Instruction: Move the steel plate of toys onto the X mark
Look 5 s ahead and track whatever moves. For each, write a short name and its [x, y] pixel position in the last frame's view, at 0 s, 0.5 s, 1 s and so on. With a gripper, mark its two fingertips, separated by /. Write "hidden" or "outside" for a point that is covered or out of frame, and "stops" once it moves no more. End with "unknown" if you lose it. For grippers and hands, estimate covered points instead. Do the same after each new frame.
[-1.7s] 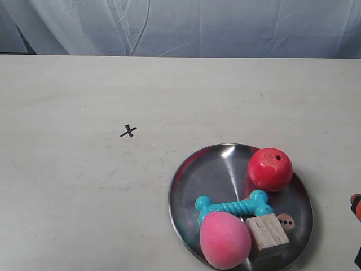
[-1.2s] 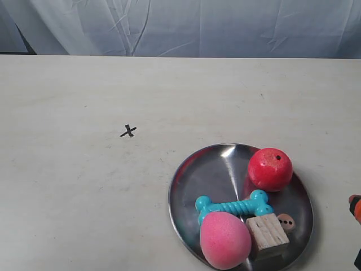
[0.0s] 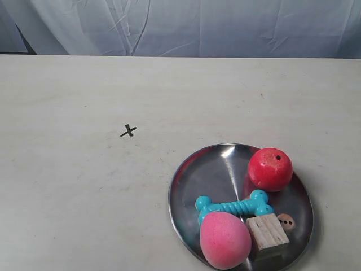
robot's left gripper: outside outside [52, 73]/[52, 73] [132, 133]/[132, 133] [134, 128]/[134, 128] [162, 190]/[168, 186] [164, 188]/[179, 173] [174, 193]/[191, 181] [177, 190]/[186, 184] [177, 185]/[178, 184] [174, 185]/[175, 184]
robot's right gripper: outside outside [332, 135]/[332, 135] [325, 175]/[325, 175] [319, 188]/[319, 188] [320, 195]/[320, 195] [321, 196]/[321, 196] [321, 196]/[321, 196] [320, 196]/[320, 196] [322, 198]/[322, 198] [334, 192]/[334, 192]

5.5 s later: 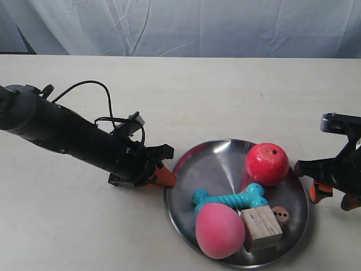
round steel plate: [238, 203] [238, 203] [238, 203] [237, 203] [233, 199] [228, 194] [223, 189] [221, 183] [214, 168] [206, 158] [195, 152]
robot's left gripper: [174, 185]/[175, 184] [174, 185]/[176, 185] [174, 186]/[176, 185] [174, 185]/[176, 185] [174, 183]/[175, 182] [172, 179]/[174, 178] [166, 170]/[167, 170] [164, 165]/[166, 164] [158, 151]/[160, 151] [152, 150]/[153, 149] [143, 138]/[144, 137]
robot's right gripper: [314, 199]/[349, 205] [306, 196]/[331, 203] [293, 202]/[317, 210] [299, 209]/[309, 213] [289, 204]/[298, 207] [289, 206]/[294, 208] [283, 195]/[286, 196] [280, 187]/[282, 189] [274, 167]/[276, 167] [264, 163]/[266, 164] [252, 149]/[254, 150]

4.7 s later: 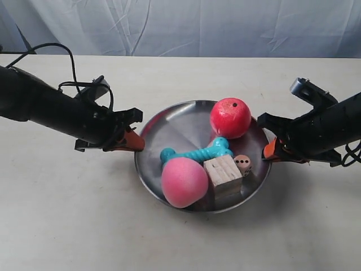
round steel plate: [203, 156] [190, 149] [177, 141] [170, 126] [156, 128] [141, 126] [133, 129] [134, 129] [133, 131] [134, 135] [135, 137]
robot's left gripper: [147, 147]/[148, 146] [137, 132]/[139, 131] [124, 132]/[125, 131] [118, 120]/[120, 119] [107, 117]/[108, 116] [86, 113]/[88, 112] [84, 122]/[85, 122] [86, 117]/[88, 116] [82, 123]/[84, 122] [72, 119]/[87, 115] [71, 119]/[87, 115]
robot's right gripper: [261, 157]/[263, 158] [242, 144]/[244, 144] [231, 142]/[233, 142] [225, 127]/[226, 128] [214, 137]/[216, 137] [193, 128]/[195, 129] [186, 134]/[188, 135] [187, 133]/[189, 134] [188, 135]/[190, 135] [190, 132]/[191, 133] [182, 130]/[201, 137]

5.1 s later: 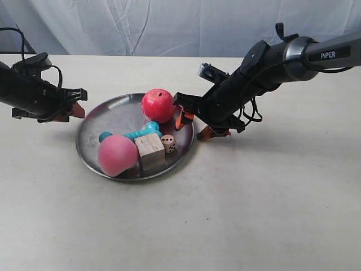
robot's left gripper: [72, 118]/[87, 114] [48, 64]/[61, 60] outside outside stops
robot's right gripper: [179, 128]/[202, 137] [184, 108]/[215, 115] [208, 112]/[232, 112] [245, 95]/[245, 95] [352, 35]/[352, 35] outside outside outside stops

